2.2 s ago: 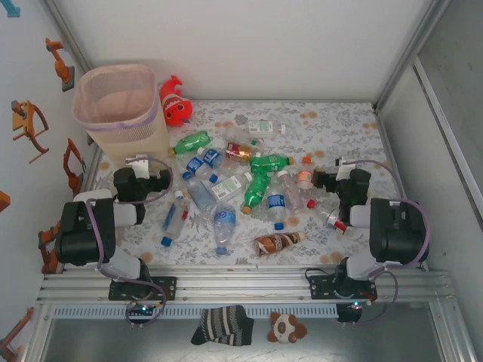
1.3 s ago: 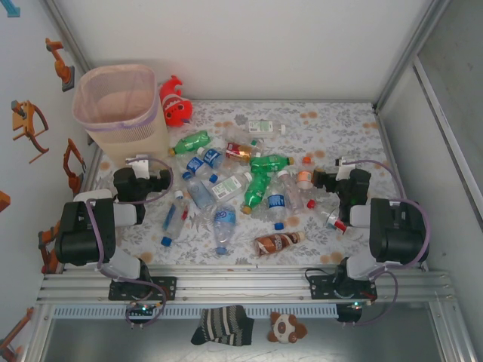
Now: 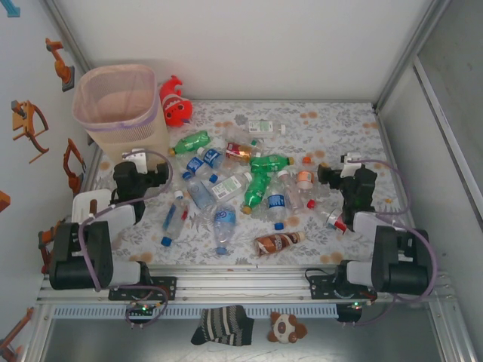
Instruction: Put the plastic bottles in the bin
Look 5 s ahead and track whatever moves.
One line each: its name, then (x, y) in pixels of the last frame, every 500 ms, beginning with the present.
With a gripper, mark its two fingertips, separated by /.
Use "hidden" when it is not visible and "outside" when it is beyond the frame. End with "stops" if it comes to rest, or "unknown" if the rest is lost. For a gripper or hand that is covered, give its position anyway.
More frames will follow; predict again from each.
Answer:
clear bottle with blue cap and red-blue label: (175, 220) (175, 220) (175, 220) (175, 220) (176, 220) (179, 221) (183, 222) (183, 219) (178, 194) (160, 146) (143, 88)
robot's left gripper: (137, 163)/(163, 164) (128, 163)/(155, 158) (145, 187)/(168, 180) (160, 209)/(185, 204) (164, 216)/(187, 215) (172, 216)/(191, 218) (176, 215)/(191, 217) (176, 215)/(190, 216) (172, 191)/(188, 192) (149, 141)/(167, 143) (128, 93)/(148, 95)
robot's right gripper: (324, 163)/(348, 162) (324, 161)/(344, 162) (329, 167)/(347, 171) (329, 171)/(347, 176) (330, 171)/(347, 177) (331, 173)/(349, 178) (332, 173)/(349, 179) (333, 171)/(350, 177) (333, 170)/(350, 175) (335, 167)/(352, 173) (336, 167)/(354, 173)

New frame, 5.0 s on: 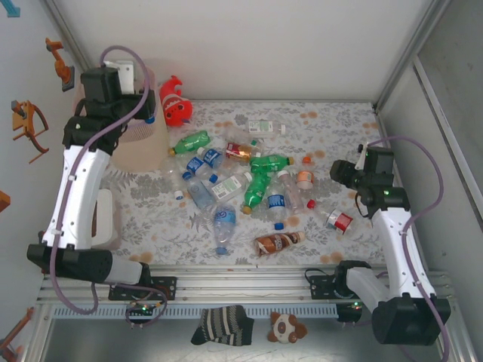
clear bottle with blue cap and red-blue label: (143, 88) (125, 68) (131, 81) (131, 95) hidden hidden hidden hidden hidden hidden hidden
beige bin with pink liner: (124, 117) (124, 117) (124, 117) (124, 117) (124, 117) (124, 117) (124, 117) (125, 118) (135, 119) stops
robot's left gripper: (128, 93)/(148, 94) (112, 65)/(129, 66) (120, 74)/(133, 75) (132, 102)/(142, 102) (141, 122)/(149, 122) (149, 135)/(157, 134) (146, 134)/(159, 132) (140, 123)/(159, 122) (139, 100)/(161, 101) (138, 101)/(162, 104) (145, 144)/(168, 145)

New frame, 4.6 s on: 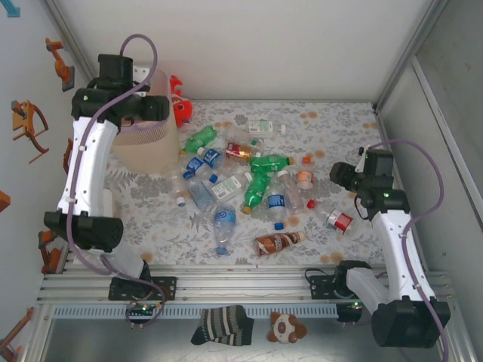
clear bottle with white cap: (176, 183) (176, 183) (176, 183) (175, 183) (173, 184) (174, 178) (176, 169) (176, 158) (163, 123) (146, 96) (139, 92)
robot's left gripper: (140, 105)/(164, 108) (146, 153)/(169, 153) (159, 179)/(178, 175) (162, 186)/(179, 180) (164, 187)/(180, 181) (165, 189)/(180, 183) (168, 184)/(183, 180) (169, 157)/(184, 157) (158, 123)/(175, 126) (130, 87)/(149, 90) (129, 85)/(147, 89)

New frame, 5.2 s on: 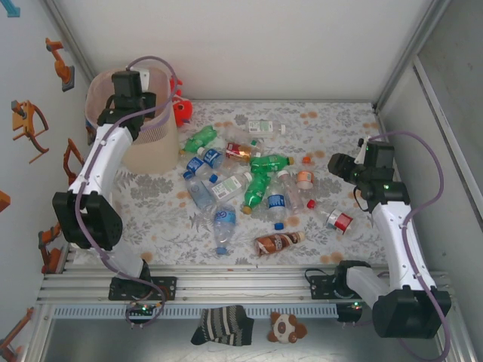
beige bin with pink liner: (135, 119) (134, 115) (133, 112) stops
robot's left gripper: (131, 95)/(147, 99) (125, 100)/(140, 102) (126, 97)/(141, 98) (131, 95)/(145, 97) (135, 107)/(148, 108) (137, 118)/(154, 119) (134, 114)/(154, 115) (130, 97)/(152, 98) (143, 103)/(166, 105) (176, 150)/(194, 152) (183, 172)/(202, 173)
robot's right gripper: (334, 161)/(350, 168) (334, 161)/(350, 168) (333, 161)/(349, 168) (334, 160)/(351, 167) (335, 162)/(352, 169) (336, 162)/(353, 169) (336, 162)/(353, 169) (335, 162)/(352, 169) (332, 173)/(349, 180) (316, 179)/(332, 185) (303, 169)/(319, 173)

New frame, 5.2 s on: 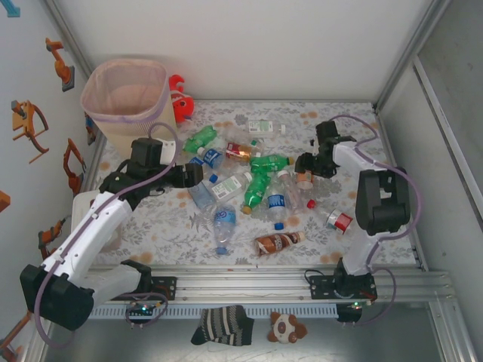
bottle with orange cap and label: (305, 177) (306, 173) (308, 161) (301, 141) (276, 132) (251, 135) (242, 136) (230, 125) (194, 106) (141, 81) (127, 86)
robot's left gripper: (182, 171)/(201, 172) (181, 173)/(200, 174) (183, 168)/(201, 169) (200, 148)/(216, 153) (233, 133)/(243, 154) (254, 143)/(259, 170) (257, 147)/(259, 166) (247, 137)/(255, 153) (181, 102)/(200, 110) (128, 88)/(148, 92) (113, 96)/(131, 98)
robot's right gripper: (299, 170)/(315, 174) (298, 169)/(312, 172) (303, 160)/(317, 163) (296, 133)/(311, 133) (270, 127)/(280, 119) (248, 138)/(252, 123) (245, 140)/(248, 125) (254, 140)/(266, 116) (264, 136)/(285, 116) (262, 137)/(282, 118) (261, 140)/(281, 122)

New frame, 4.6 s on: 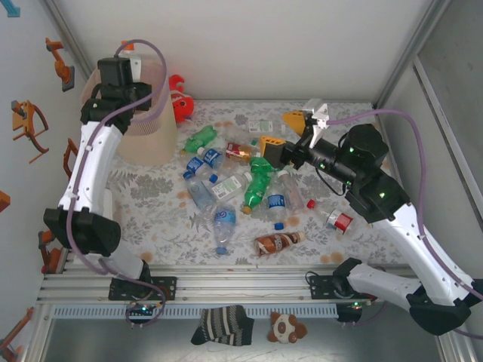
bottle with orange cap and label: (131, 76) (126, 89) hidden hidden hidden hidden hidden hidden hidden hidden hidden
beige bin with pink liner: (132, 111) (132, 111) (132, 111) (131, 111) (131, 110) (132, 113) (133, 116) (133, 119) (130, 124) stops
robot's left gripper: (123, 87)/(143, 90) (113, 98)/(131, 101) (109, 109)/(125, 113) (106, 110)/(122, 114) (106, 112)/(129, 116) (109, 115)/(135, 118) (118, 100)/(145, 102) (145, 102)/(167, 103) (151, 101)/(171, 102) (162, 105)/(176, 106) (168, 98)/(188, 102)
robot's right gripper: (261, 138)/(282, 118) (260, 141)/(281, 123) (257, 142)/(277, 125) (256, 144)/(275, 128) (255, 145)/(275, 130) (257, 146)/(276, 132) (261, 147)/(281, 134) (265, 148)/(285, 137) stops

